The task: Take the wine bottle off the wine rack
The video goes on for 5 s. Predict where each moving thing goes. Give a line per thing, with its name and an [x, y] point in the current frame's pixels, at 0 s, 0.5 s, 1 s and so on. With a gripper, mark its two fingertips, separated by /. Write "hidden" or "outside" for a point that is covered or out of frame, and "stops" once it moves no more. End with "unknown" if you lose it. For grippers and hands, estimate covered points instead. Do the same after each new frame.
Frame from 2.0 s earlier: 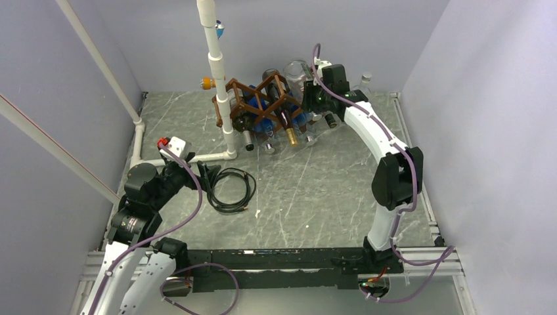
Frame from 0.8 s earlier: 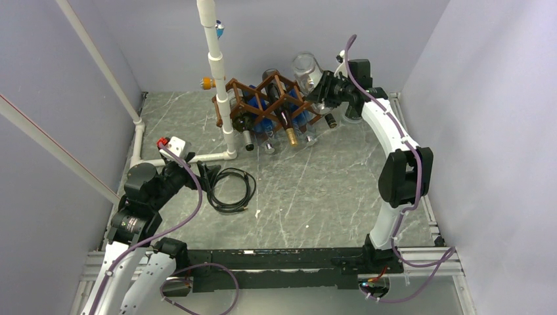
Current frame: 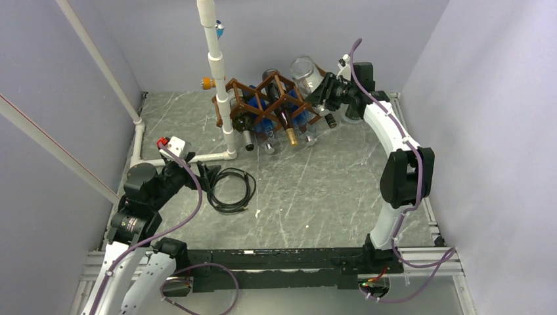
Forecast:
clear glass bottle: [310, 83] [309, 80] [308, 79] [306, 91] [303, 106] [302, 129] [302, 152] [304, 171] [307, 183] [309, 189] [310, 190]
robot's left gripper: [195, 153]/[220, 165] [196, 153]/[220, 165] [195, 153]/[220, 165] [196, 154]/[220, 165] [199, 153]/[222, 166] [214, 156]/[233, 173] [224, 160]/[240, 178] [243, 172]/[255, 194] [274, 194]/[284, 221] [285, 192]/[292, 218] [291, 185]/[299, 211]
robot's right gripper: [306, 99]/[312, 103] [306, 98]/[311, 102] [306, 100]/[311, 103] [307, 114]/[311, 117] [309, 131]/[312, 132] [311, 154]/[315, 153] [314, 175]/[318, 172] [320, 189]/[323, 184] [327, 197]/[329, 192] [328, 201]/[330, 195] [327, 203]/[329, 196]

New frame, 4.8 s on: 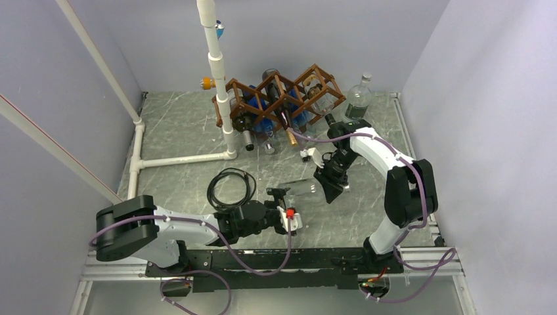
clear glass bottle: [310, 191] [310, 188] [308, 186] [306, 184] [302, 184] [300, 184] [301, 184] [304, 182] stops
robot's left gripper: [290, 188]/[297, 214] [295, 185]/[302, 211] [288, 185]/[297, 210] [272, 187]/[286, 208] [262, 192]/[277, 202] [264, 192]/[271, 192] [272, 191]/[277, 189] [277, 190]/[280, 188] stops
robot's right gripper: [328, 202]/[329, 196] [328, 199]/[330, 192] [329, 195]/[331, 187] [327, 191]/[330, 183] [322, 190]/[324, 181] [321, 190]/[323, 182] [322, 189]/[324, 180] [324, 187]/[326, 178] [323, 186]/[326, 175] [324, 183]/[326, 172] [322, 182]/[324, 170]

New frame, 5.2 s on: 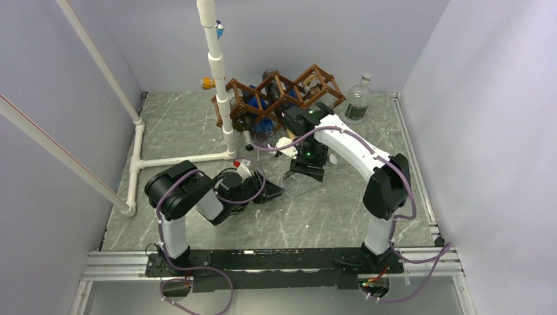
clear glass bottle: [303, 178] [298, 178] [293, 176] [289, 173] stops
robot's left gripper: [281, 193]/[284, 190] [278, 195]/[281, 192] [277, 194]/[281, 191] [273, 194]/[277, 191] [265, 194]/[271, 192] [243, 176]/[260, 181] [231, 149]/[253, 163] [221, 155]/[242, 174] [213, 155]/[235, 173] stops
robot's right gripper: [320, 181]/[322, 168] [307, 182]/[309, 166] [303, 179]/[304, 163] [292, 172]/[294, 155] [281, 165]/[283, 145] [282, 158]/[284, 134] [313, 155]/[318, 133] [308, 165]/[309, 138] [309, 162]/[310, 136] [308, 163]/[309, 138] [304, 154]/[307, 130]

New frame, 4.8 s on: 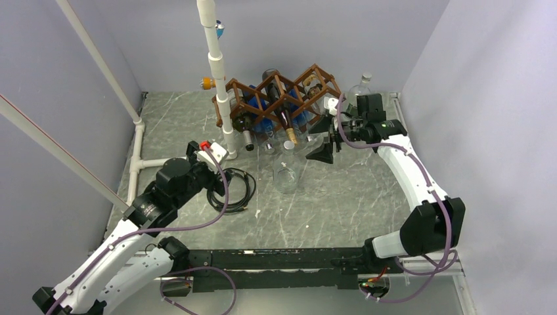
clear glass bottle: [286, 171] [286, 171] [286, 171] [286, 171] [286, 171] [286, 171] [296, 173] [316, 170] [340, 162] [349, 155] [360, 144]
robot's right gripper: [306, 156]/[308, 133] [293, 161]/[292, 136] [285, 164]/[284, 140] [283, 164]/[281, 144] [283, 159]/[282, 147] [282, 159]/[281, 150] [292, 162]/[291, 153] [316, 157]/[317, 148] [340, 144]/[344, 137] [351, 136]/[355, 130] [363, 126]/[368, 120]

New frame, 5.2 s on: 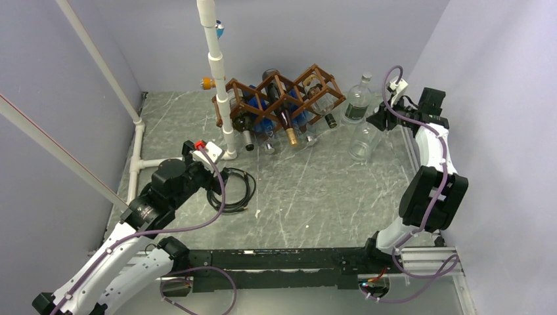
clear glass bottle: [366, 139] [371, 130] [375, 122] [379, 118] stops
robot's left gripper: [207, 152]/[231, 170] [207, 152]/[231, 170] [207, 152]/[230, 169] [207, 153]/[230, 170] [206, 153]/[230, 170] [206, 153]/[230, 170] [210, 155]/[233, 174] [221, 160]/[241, 178] [232, 164]/[251, 176] [233, 165]/[255, 165] [236, 156]/[262, 155]
robot's right gripper: [367, 118]/[373, 113] [373, 110]/[380, 106] [378, 101]/[386, 98] [381, 98]/[388, 96] [379, 93]/[397, 87] [381, 96]/[405, 87] [373, 129]/[398, 119] [360, 146]/[382, 135] [356, 153]/[376, 142] stops

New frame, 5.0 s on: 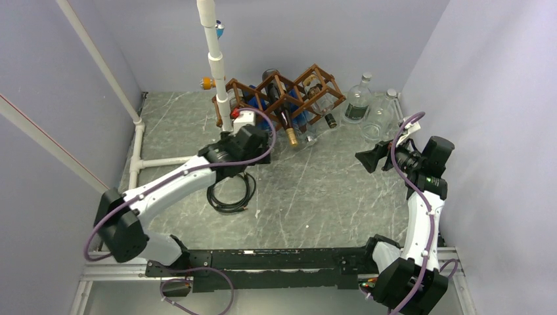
dark green wine bottle: [242, 123] [242, 123] [242, 123] [242, 123] [241, 120] [240, 119] [239, 120] [241, 126] [243, 133] stops
robot's left gripper: [238, 154]/[264, 153] [241, 141]/[265, 140] [237, 136]/[256, 133] [238, 134]/[253, 131] [238, 134]/[252, 132] [242, 136]/[248, 134] [243, 141]/[250, 140] [243, 152]/[251, 152] [243, 162]/[251, 162] [244, 171]/[252, 171] [244, 171]/[253, 170]

